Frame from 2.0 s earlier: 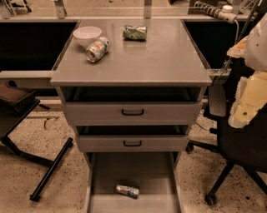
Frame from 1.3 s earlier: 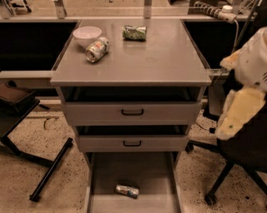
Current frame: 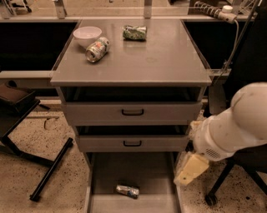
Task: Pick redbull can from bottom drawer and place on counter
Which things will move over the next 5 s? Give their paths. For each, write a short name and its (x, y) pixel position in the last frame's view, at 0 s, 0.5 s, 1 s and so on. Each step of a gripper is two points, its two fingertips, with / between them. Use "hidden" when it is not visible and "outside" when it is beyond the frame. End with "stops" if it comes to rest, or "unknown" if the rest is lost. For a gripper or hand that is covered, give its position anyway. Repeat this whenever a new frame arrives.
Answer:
robot gripper: (178, 182)/(192, 124) (154, 199)/(166, 148) (135, 201)/(147, 154) (133, 200)/(147, 154) (131, 198)/(146, 156) (127, 195)/(143, 158) (126, 195)/(141, 161) (127, 196)/(141, 164) (128, 197)/(142, 167) (127, 198)/(141, 170) (125, 202)/(137, 173)

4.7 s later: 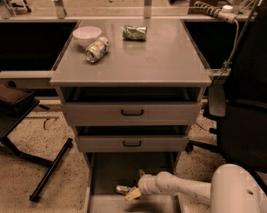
silver and blue Red Bull can: (128, 191) (128, 191) (127, 192) (127, 192) (127, 188) (128, 182) (127, 177) (127, 174) (130, 163) (134, 144) (139, 117)
robot gripper: (127, 198)/(141, 171) (124, 203)/(136, 175) (123, 203)/(133, 179) (123, 201)/(131, 183) (124, 195)/(130, 181) (125, 188)/(130, 176) (125, 183)/(130, 172) (124, 181)/(129, 168) (127, 170)/(132, 157) (131, 150)/(136, 137) (136, 124)/(141, 109)

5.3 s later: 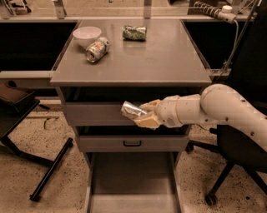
silver and blue Red Bull can: (138, 115) (140, 104) (147, 72) (143, 26) (135, 10) (124, 9) (128, 22) (131, 39) (133, 52) stops
robot gripper: (135, 121)/(140, 107) (137, 111)/(142, 96) (144, 79)/(150, 62) (139, 33)/(146, 16) (131, 17)/(138, 1) (121, 15)/(128, 1) (124, 28)/(130, 15) (127, 45)/(132, 33) (129, 57)/(134, 46) stops

